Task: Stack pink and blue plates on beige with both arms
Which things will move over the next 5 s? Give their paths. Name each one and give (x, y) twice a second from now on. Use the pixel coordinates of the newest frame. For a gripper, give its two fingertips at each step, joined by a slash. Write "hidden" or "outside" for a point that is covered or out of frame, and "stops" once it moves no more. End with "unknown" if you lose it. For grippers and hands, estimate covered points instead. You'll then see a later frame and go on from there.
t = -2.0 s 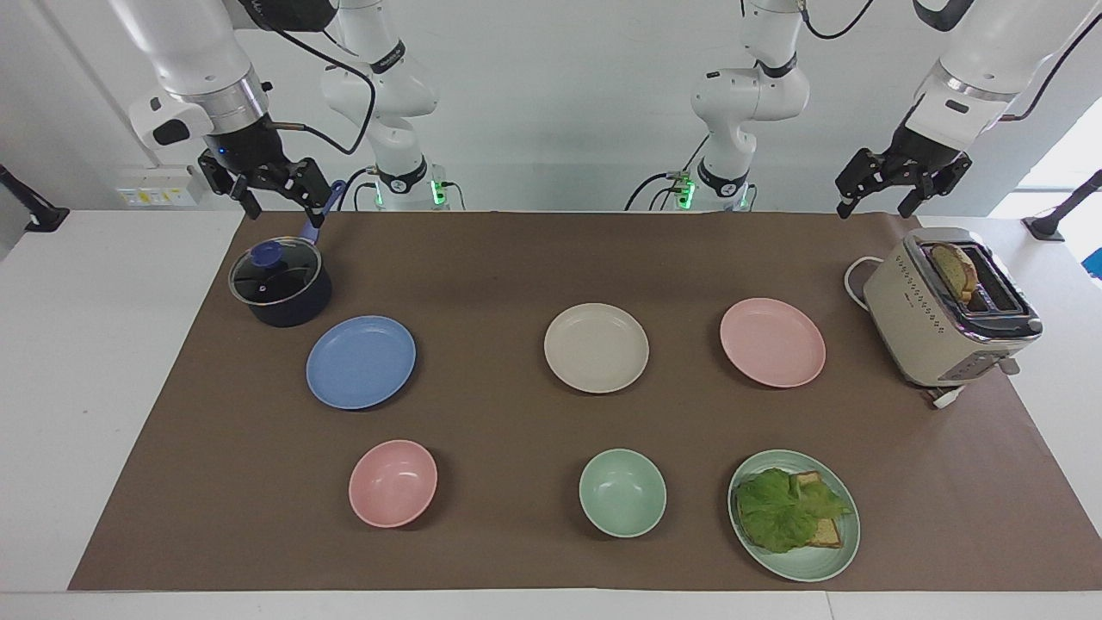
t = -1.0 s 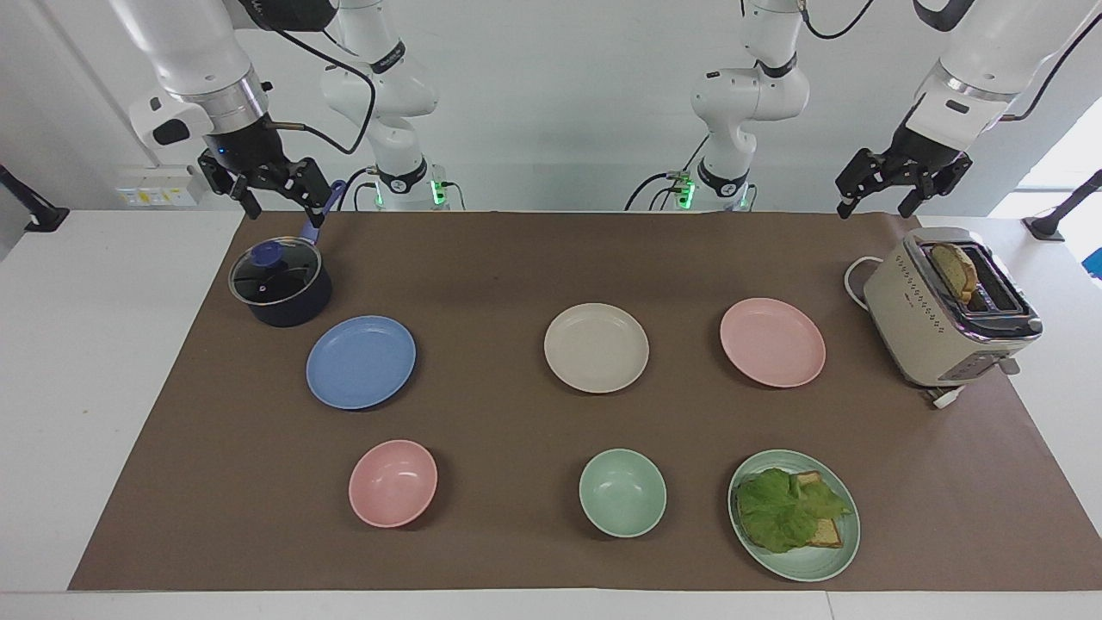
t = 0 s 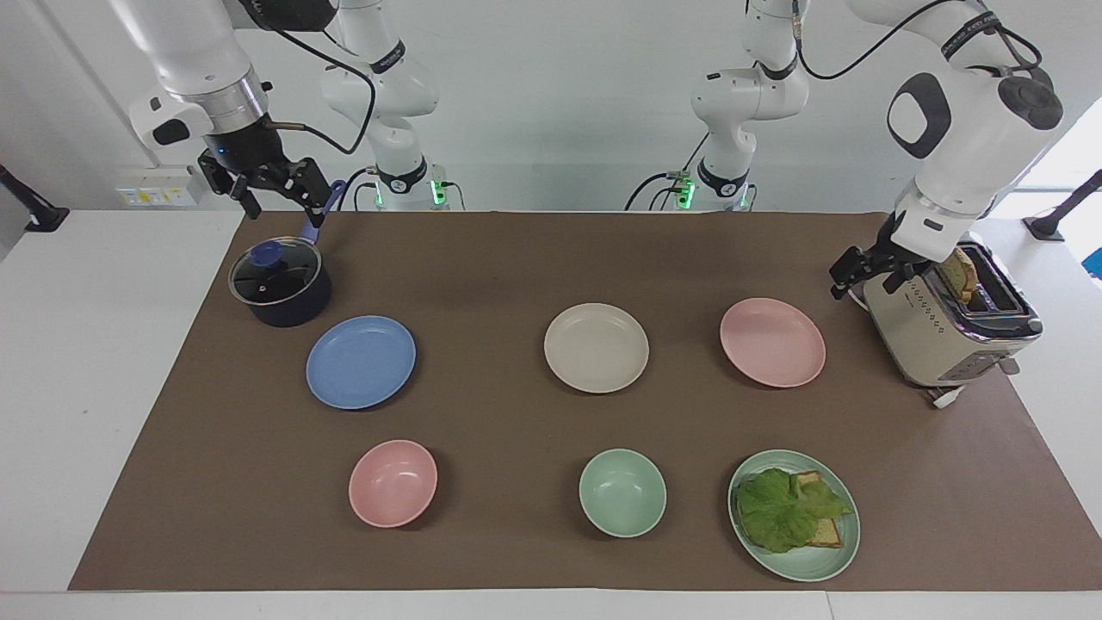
pink plate: (771, 343) (771, 343) (771, 343) (772, 345) (775, 351) (780, 345) (683, 335) (617, 337) (610, 339) stops
robot's left gripper: (839, 296)/(888, 290) (811, 333)/(852, 326) (795, 339)/(836, 333) (802, 347)/(837, 342) (824, 346)/(826, 345) (835, 335)/(837, 335) (736, 323)/(738, 322) (664, 326)/(665, 326) (658, 330)/(660, 329) stops

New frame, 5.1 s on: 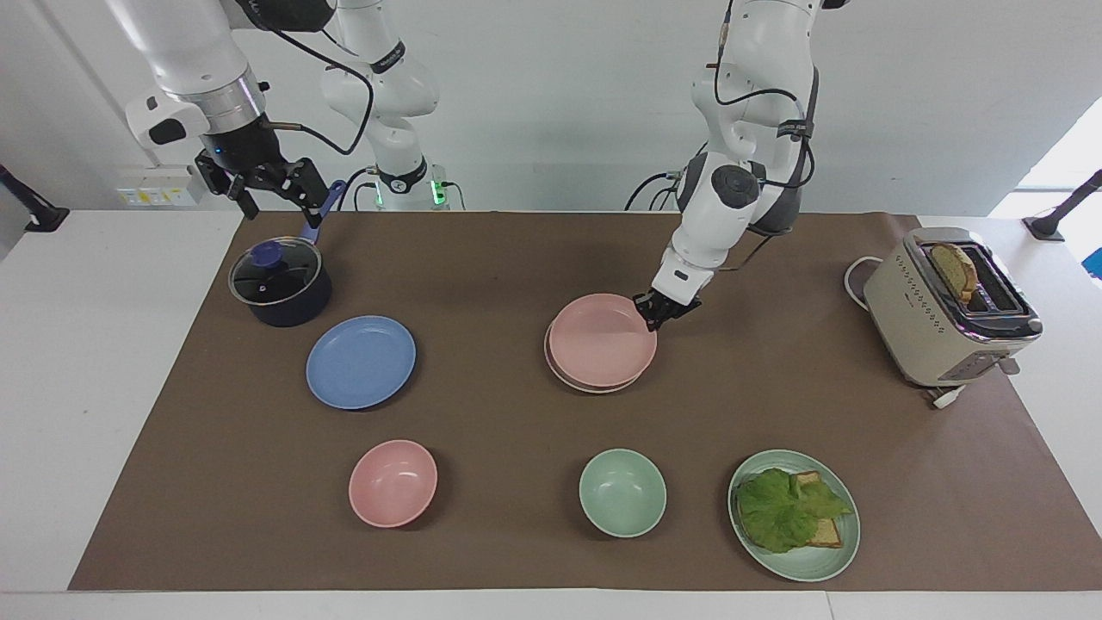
blue plate: (360, 362) (360, 362) (360, 362) (360, 362) (360, 362) (360, 362) (359, 362) (356, 366) (389, 348) (467, 333) (551, 336)
robot's left gripper: (650, 330)/(652, 330) (637, 330)/(668, 326) (697, 331)/(740, 322) (765, 302)/(814, 298) (820, 255)/(875, 257) (830, 238)/(887, 239) (842, 212)/(902, 213) stops
robot's right gripper: (256, 215)/(315, 224) (255, 216)/(314, 224) (230, 236)/(289, 244) (221, 306)/(277, 314) (267, 337)/(316, 344) (282, 355)/(328, 361) (284, 366)/(320, 370) (305, 358)/(310, 358) (331, 336)/(333, 336) (408, 325)/(410, 325) (509, 331)/(511, 331)

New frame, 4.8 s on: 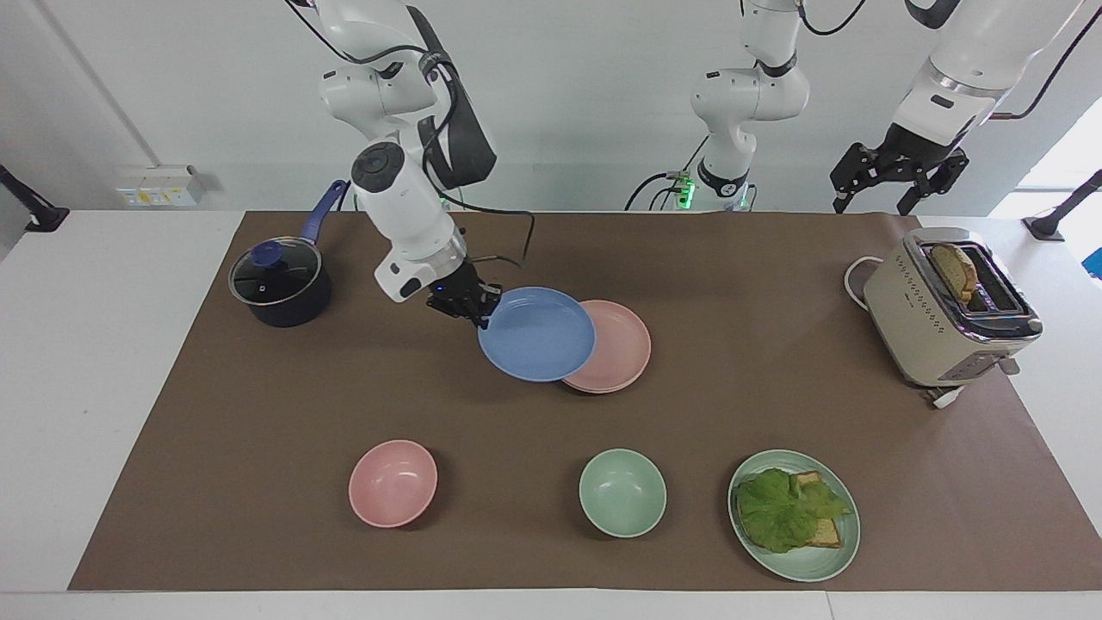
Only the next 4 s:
blue plate: (535, 334) (582, 341) (596, 331) (603, 334) (599, 339) stops
robot's right gripper: (479, 326)/(481, 326) (527, 334)/(529, 334) (543, 326)/(545, 326) (550, 330)/(552, 330) (545, 332)/(556, 331) (521, 334)/(564, 331) (429, 329)/(478, 331) (279, 275)/(337, 285) (236, 232)/(296, 242)

